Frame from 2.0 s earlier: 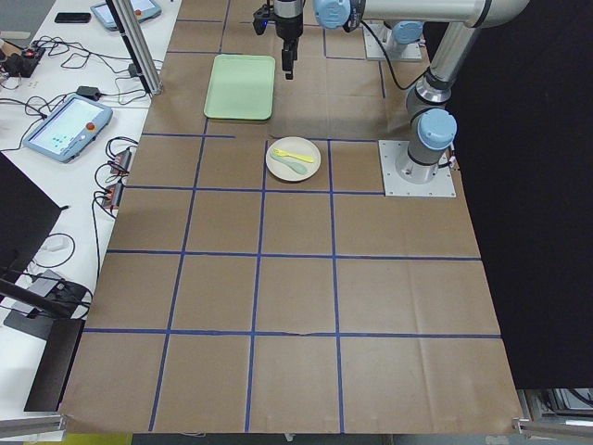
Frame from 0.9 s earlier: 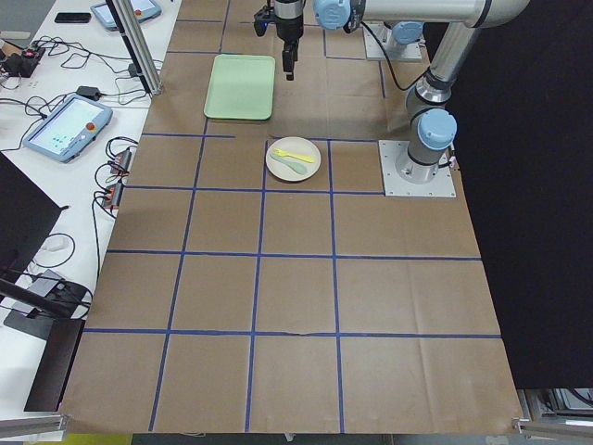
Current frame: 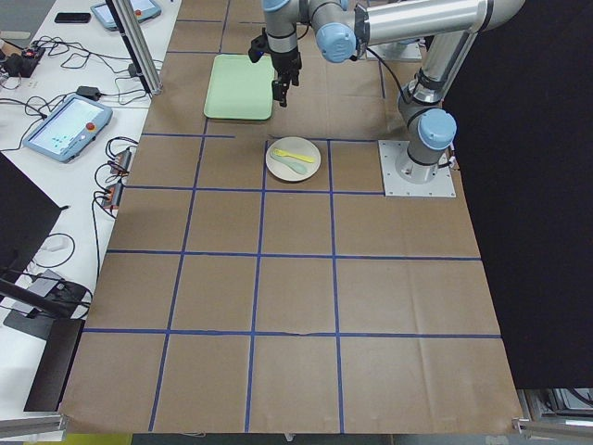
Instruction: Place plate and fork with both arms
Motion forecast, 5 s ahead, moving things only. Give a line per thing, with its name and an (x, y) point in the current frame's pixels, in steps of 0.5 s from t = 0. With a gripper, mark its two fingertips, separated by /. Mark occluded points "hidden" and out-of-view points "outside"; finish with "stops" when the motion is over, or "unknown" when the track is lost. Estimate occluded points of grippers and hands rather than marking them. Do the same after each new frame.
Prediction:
round white plate: (293, 159) (293, 159) (293, 159) (293, 159) (293, 159) (293, 159) (293, 159) (292, 157) (288, 148) (274, 126) (258, 103)
robot's left gripper: (285, 107)/(295, 88) (279, 138)/(292, 118) (274, 165)/(287, 144) (276, 177)/(287, 157) (276, 184)/(286, 163) (278, 183)/(285, 169) (282, 178)/(283, 175) (280, 172)/(280, 171) (273, 165)/(273, 164) (260, 144)/(260, 143) (248, 118)/(249, 118)

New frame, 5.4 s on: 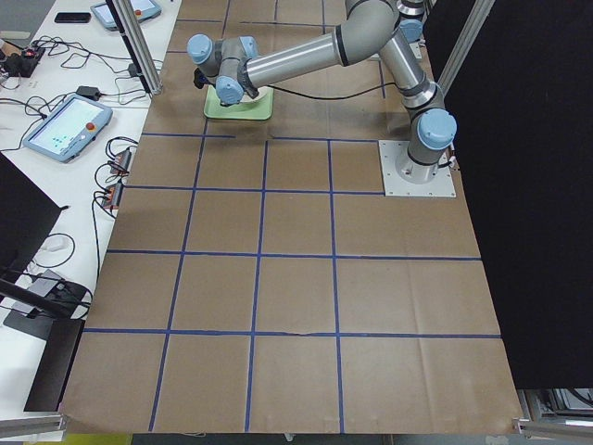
robot's left gripper: (238, 104)/(238, 103) (231, 100)/(231, 99) (230, 102)/(231, 101) (229, 103)/(232, 95) (229, 96)/(237, 77) (256, 72)/(264, 52) (286, 69)/(292, 49) (304, 73)/(308, 54) (305, 76)/(309, 57) (301, 78)/(305, 59) (293, 79)/(297, 60)

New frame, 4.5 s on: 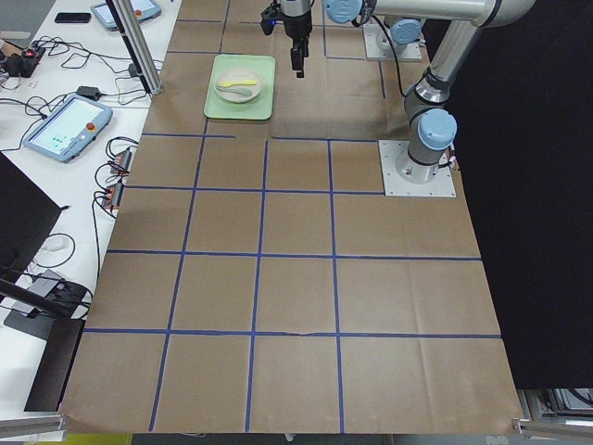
robot's right gripper: outside outside outside (240, 36)/(243, 23) (233, 64)/(237, 51) (234, 78)/(236, 66) (235, 82)/(237, 71) (237, 85)/(239, 76) (238, 85)/(239, 78) stops

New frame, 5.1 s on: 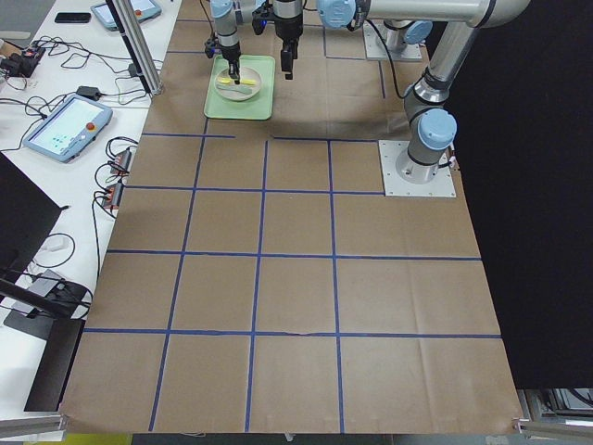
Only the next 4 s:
yellow fork: (236, 81) (238, 68) (239, 57) (242, 54) (242, 58) stops
robot's right gripper: (237, 83)/(238, 81) (236, 74)/(237, 72) (241, 59)/(241, 57) (243, 57)/(244, 55) (243, 64)/(244, 62) (242, 63)/(243, 59) (244, 47)/(247, 35) (274, 8)/outside outside

